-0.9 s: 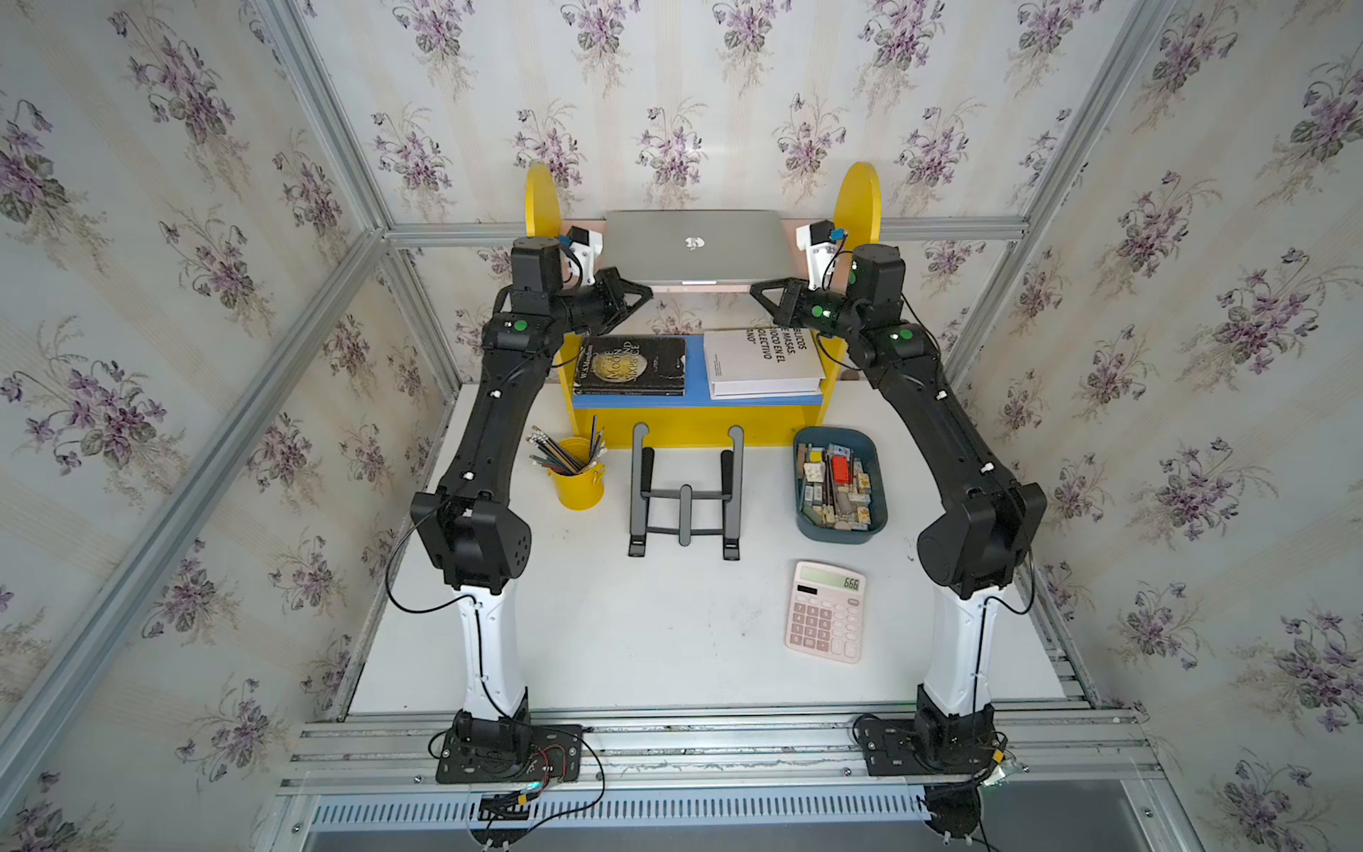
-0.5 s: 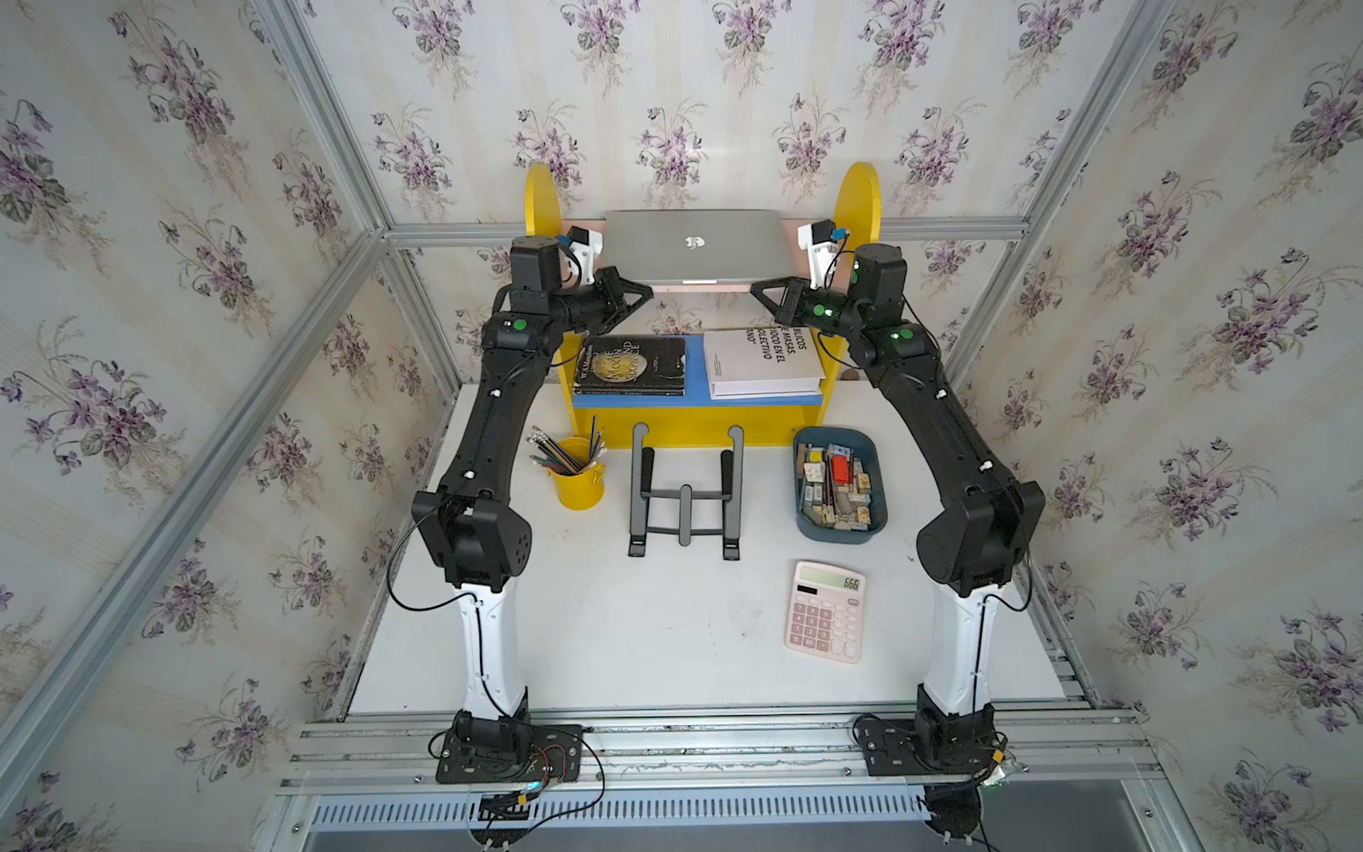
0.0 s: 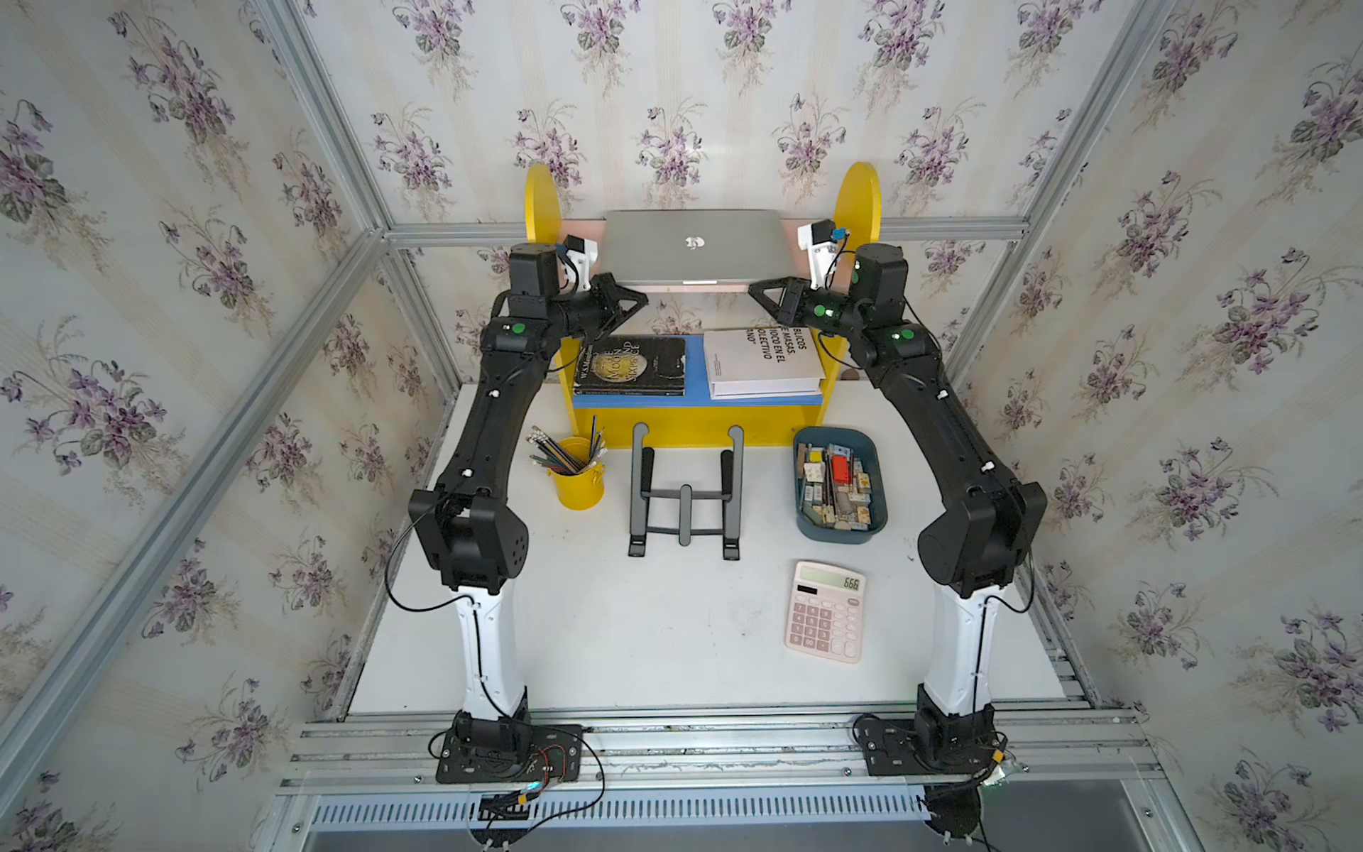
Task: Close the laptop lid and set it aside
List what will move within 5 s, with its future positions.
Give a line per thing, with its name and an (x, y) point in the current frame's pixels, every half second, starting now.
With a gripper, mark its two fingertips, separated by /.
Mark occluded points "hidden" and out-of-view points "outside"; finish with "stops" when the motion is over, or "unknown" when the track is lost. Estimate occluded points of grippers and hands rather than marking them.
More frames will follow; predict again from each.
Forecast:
robot's left gripper: (645, 297)/(645, 296) (642, 299)/(643, 298) (639, 311)/(640, 310) (633, 339)/(635, 337) (613, 378)/(635, 361) (577, 425)/(611, 419) (529, 465)/(580, 460) (507, 495)/(561, 483) (503, 511)/(558, 502) (500, 509)/(555, 502) (498, 491)/(552, 484)
robot's right gripper: (752, 287)/(757, 288) (756, 294)/(772, 296) (763, 303)/(781, 306) (767, 328)/(799, 331) (782, 371)/(813, 370) (804, 432)/(841, 425) (857, 477)/(909, 478) (890, 495)/(943, 514) (901, 507)/(955, 528) (892, 490)/(947, 507) (880, 480)/(935, 492)

